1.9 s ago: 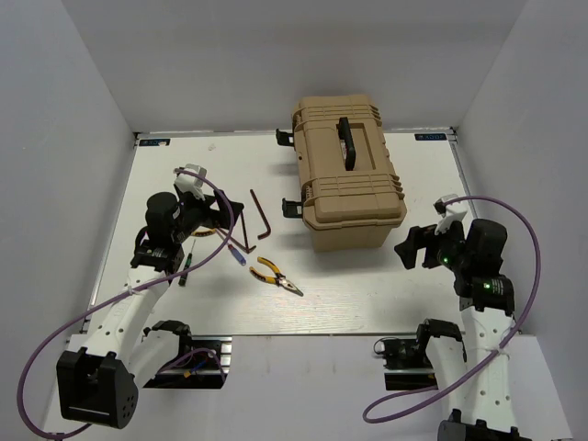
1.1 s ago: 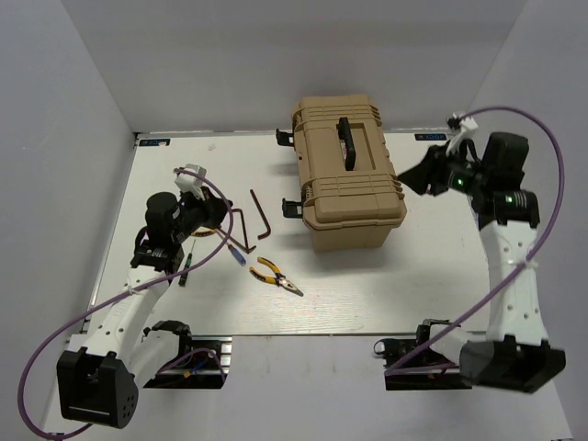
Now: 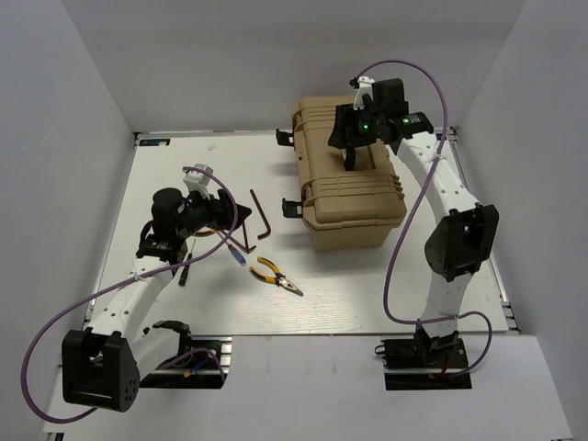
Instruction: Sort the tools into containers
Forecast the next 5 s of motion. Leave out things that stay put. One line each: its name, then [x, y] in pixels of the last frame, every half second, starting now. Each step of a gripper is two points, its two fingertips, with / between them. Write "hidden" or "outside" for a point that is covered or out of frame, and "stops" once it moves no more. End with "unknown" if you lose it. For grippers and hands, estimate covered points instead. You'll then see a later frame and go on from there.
tan toolbox: [347, 173] [347, 173] [349, 173] [351, 173] [353, 171] [357, 167] [363, 163] [367, 161] [370, 162] [375, 166] [378, 168]
robot's left gripper: [231, 204]/[250, 210] [231, 204]/[250, 210] [232, 204]/[251, 209] [243, 203]/[258, 207] [267, 181]/[280, 184] [293, 176]/[308, 178] [308, 173]/[326, 176] [314, 174]/[326, 176] [315, 175]/[325, 177] [310, 178]/[319, 179] [307, 178]/[316, 180]
robot's right gripper: [330, 142]/[348, 139] [335, 145]/[345, 143] [338, 142]/[347, 141] [345, 141]/[352, 140] [356, 130]/[363, 129] [371, 122]/[378, 122] [387, 119]/[394, 120] [398, 117]/[404, 119] [422, 121]/[427, 124] [442, 134]/[447, 137] [453, 144]/[459, 148]

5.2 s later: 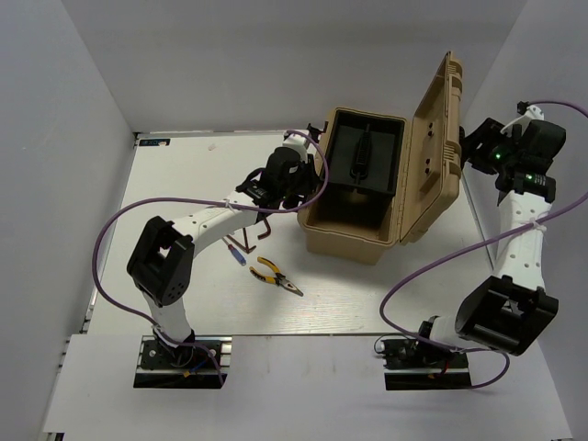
tan toolbox: [379, 169] [379, 169] [377, 169] [374, 169] [374, 169] [373, 170] [372, 170] [368, 165] [365, 159] stops
robot's left gripper: [307, 178]/[316, 180] [307, 178]/[316, 180] [304, 178]/[313, 179] [289, 178]/[310, 184] [294, 184]/[308, 191] [297, 190]/[308, 195] [297, 192]/[308, 195] [295, 194]/[306, 194] [292, 195]/[304, 193] [292, 194]/[303, 191] [288, 193]/[305, 186]
robot's right gripper: [454, 145]/[470, 152] [467, 149]/[488, 153] [471, 155]/[496, 158] [469, 159]/[494, 162] [467, 160]/[492, 163] [466, 159]/[491, 161] [465, 161]/[489, 163] [470, 164]/[496, 167] stops

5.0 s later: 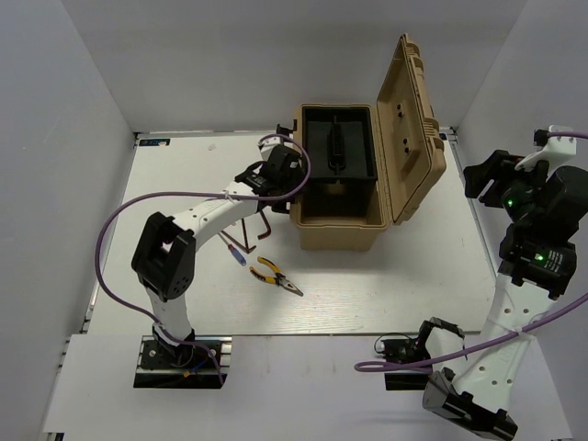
robot's left gripper: [288, 193]/[305, 186] [285, 190]/[309, 182] [281, 171]/[308, 165] [241, 173]/[246, 172] [225, 207]/[247, 204] [220, 208]/[247, 205] [217, 212]/[245, 209] [219, 217]/[247, 213] [231, 228]/[243, 226] [238, 224]/[247, 223] [241, 221]/[246, 220]
robot's right gripper: [468, 167]/[494, 170] [465, 169]/[491, 173] [460, 170]/[486, 172] [434, 164]/[434, 164] [433, 150]/[438, 144] [469, 50]/[480, 48] [404, 80]/[421, 75] [324, 169]/[333, 155] [307, 215]/[311, 209] [311, 208]/[317, 199] [311, 208]/[318, 198]

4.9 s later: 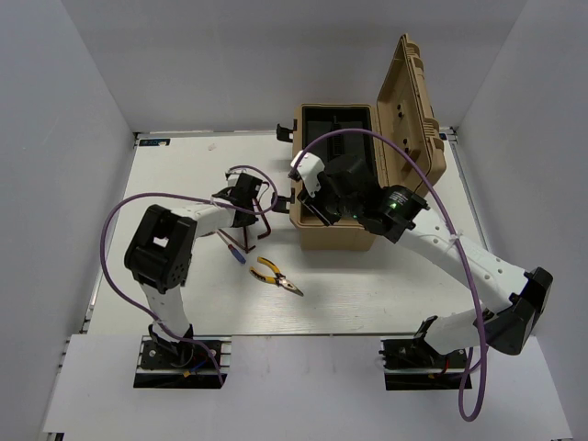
medium brown hex key: [243, 228] [244, 226] [244, 209] [245, 198] [246, 185] [246, 176] [247, 160] [268, 147] [294, 141] [315, 153] [315, 154]
thin brown hex key: [235, 241] [235, 239] [234, 229] [234, 222] [237, 214] [239, 212] [235, 230] stops
robot's left gripper: [241, 221]/[245, 221] [244, 219]/[245, 219] [243, 194]/[244, 194] [242, 183]/[243, 183] [245, 168]/[246, 168] [244, 159]/[245, 159] [244, 142]/[245, 142] [280, 105]/[281, 105] [318, 131]/[319, 131] [314, 124]/[334, 121] [257, 155]/[259, 155]
robot's right gripper: [311, 209]/[318, 198] [313, 206]/[320, 196] [317, 203]/[325, 193] [318, 203]/[326, 192] [319, 201]/[328, 191] [322, 203]/[330, 193] [323, 202]/[331, 192] [337, 187]/[337, 187] [342, 186]/[342, 186] [339, 193]/[345, 187] [301, 221]/[301, 220]

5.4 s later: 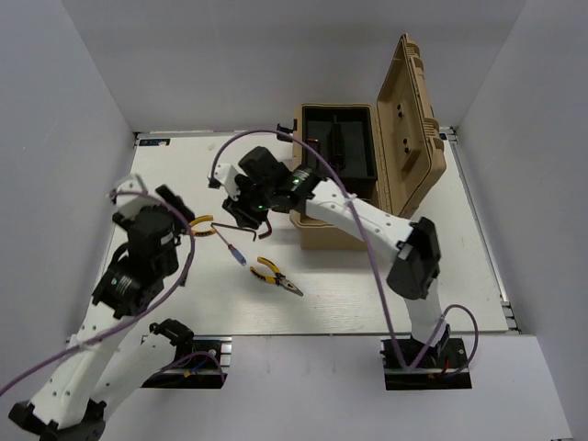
robot's left gripper: [152, 211]/[179, 196] [133, 241]/[158, 221] [134, 241]/[159, 221] [136, 241]/[161, 222] stops
robot's right gripper: [239, 224]/[243, 214] [241, 228]/[245, 223] [236, 230]/[241, 223] [240, 215]/[240, 215] [241, 218]/[241, 218] [242, 232]/[242, 232] [247, 239]/[247, 238] [239, 234]/[243, 229] [240, 241]/[244, 235] [240, 243]/[243, 239] [242, 241]/[242, 241]

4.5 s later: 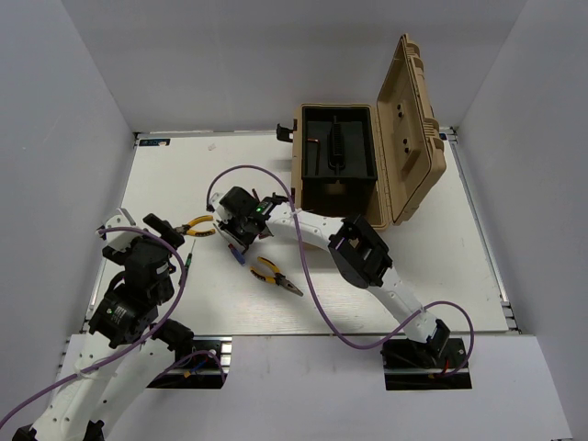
thin brown hex key: [234, 236] [233, 238] [241, 228] [230, 203] [264, 163] [309, 146] [321, 151] [321, 153] stops
robot's left gripper: [139, 239]/[165, 221] [139, 239]/[164, 221] [139, 240]/[165, 221] [139, 240]/[165, 221] [140, 239]/[166, 221] [156, 230]/[182, 216] [215, 228]/[238, 223] [241, 213]/[262, 209] [255, 204]/[268, 200] [253, 209]/[267, 205] [258, 205]/[261, 204]
robot's right gripper: [240, 243]/[243, 238] [242, 241]/[242, 241] [251, 230]/[251, 230] [240, 204]/[240, 204] [257, 168]/[257, 168] [326, 140]/[326, 140] [322, 156]/[322, 156] [320, 160]/[320, 160] [323, 170]/[323, 170] [325, 176]/[325, 176] [323, 177]/[323, 177]

